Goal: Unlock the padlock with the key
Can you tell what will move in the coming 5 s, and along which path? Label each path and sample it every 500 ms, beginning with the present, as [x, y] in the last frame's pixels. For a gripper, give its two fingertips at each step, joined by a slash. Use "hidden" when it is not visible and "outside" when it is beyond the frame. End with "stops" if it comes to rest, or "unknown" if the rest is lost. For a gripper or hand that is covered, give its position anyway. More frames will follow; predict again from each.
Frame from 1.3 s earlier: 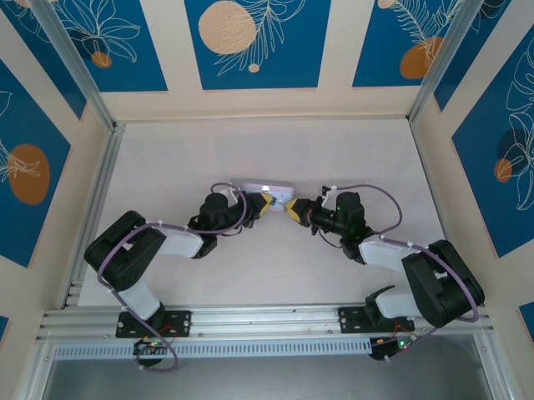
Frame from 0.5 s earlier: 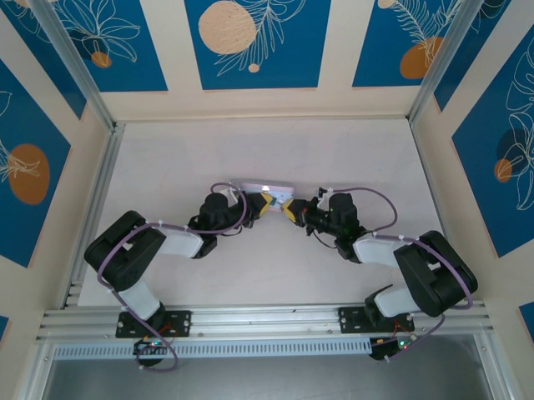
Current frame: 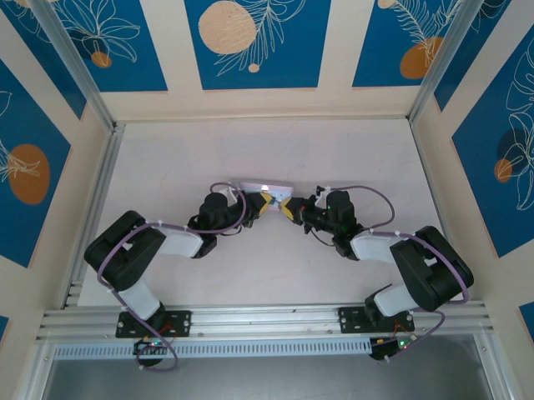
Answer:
light blue cartoon tin box: [265, 196] [265, 196] [265, 196] [265, 196] [264, 194] [262, 193] [260, 192] [257, 188] stops
small blue padlock: [271, 200] [271, 200] [271, 200] [271, 200] [270, 199] [268, 197] [267, 196] [264, 192] stops
small silver keys: [279, 204] [279, 204] [279, 204] [279, 204] [278, 202] [276, 201] [275, 199] [271, 196] [272, 195] [271, 193] [269, 192]
robot's left gripper: [269, 199]/[269, 199] [269, 198]/[269, 198] [269, 198]/[269, 198] [269, 198]/[269, 198] [269, 198]/[269, 198] [268, 197]/[268, 197] [265, 195]/[265, 195] [262, 192]/[262, 192] stops
robot's right gripper: [282, 204]/[282, 204] [282, 204]/[282, 204] [282, 203]/[282, 203] [282, 204]/[282, 204] [281, 203]/[281, 203] [279, 202]/[279, 202] [276, 199]/[276, 199] [272, 194]/[272, 194] [274, 194]/[274, 194] [269, 193]/[269, 193] [270, 192]/[270, 192]

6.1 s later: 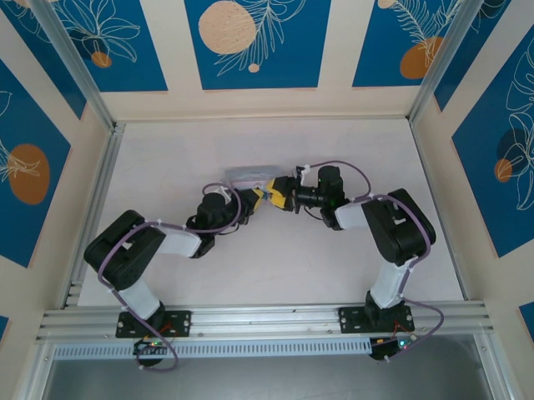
small blue padlock: [264, 194] [265, 198] [266, 200] [267, 201] [267, 202] [266, 203] [266, 208] stops
small silver keys: [270, 198] [270, 203] [270, 207] [270, 210] [269, 211] [268, 212] [267, 218] [265, 221] stops
robot's left gripper: [261, 194]/[261, 194] [262, 199]/[262, 198] [263, 202]/[263, 202] [265, 202]/[265, 201] [265, 201]/[265, 201] [265, 201]/[265, 201] [261, 223]/[265, 218] [243, 226]/[261, 213] [229, 224]/[250, 211] [227, 199]/[248, 186] [226, 199]/[247, 186]
robot's right gripper: [267, 186]/[268, 194] [279, 195]/[287, 203] [272, 206]/[282, 203] [270, 208]/[280, 203] [270, 207]/[275, 203] [268, 208]/[282, 201] [270, 220]/[285, 220] [265, 224]/[280, 229] [273, 191]/[285, 197] [266, 216]/[277, 219] [260, 214]/[270, 215]

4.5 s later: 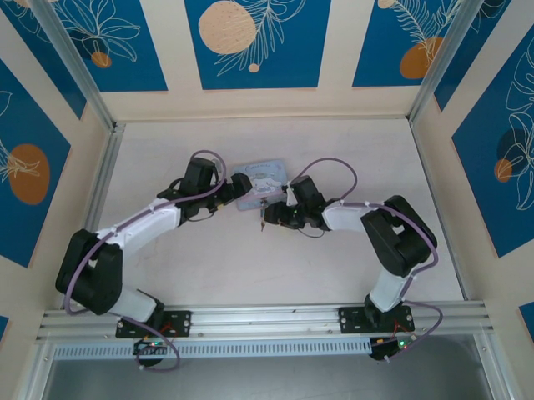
small blue padlock: [264, 212] [264, 210] [266, 208] [268, 208] [269, 207] [270, 201] [284, 195] [304, 207] [327, 220] [341, 232] [341, 232]
small silver keys: [263, 224] [262, 222] [263, 219] [264, 215] [264, 215] [265, 210] [281, 202] [300, 212] [324, 227] [340, 241] [340, 241]
robot's left gripper: [227, 199]/[248, 186] [226, 199]/[247, 186] [225, 199]/[246, 186] [215, 195]/[239, 184] [217, 200]/[243, 193] [221, 199]/[246, 193] [226, 199]/[249, 192] [220, 204]/[247, 197] [208, 195]/[236, 188] [187, 199]/[217, 191] [142, 194]/[175, 188]
robot's right gripper: [266, 216]/[277, 219] [260, 214]/[270, 215] [261, 208]/[267, 208] [269, 208]/[271, 209] [270, 209]/[272, 209] [270, 202]/[271, 203] [288, 181]/[289, 182] [299, 204]/[300, 205] [332, 222]/[333, 224] [342, 209]/[360, 230] [367, 182]/[392, 201]

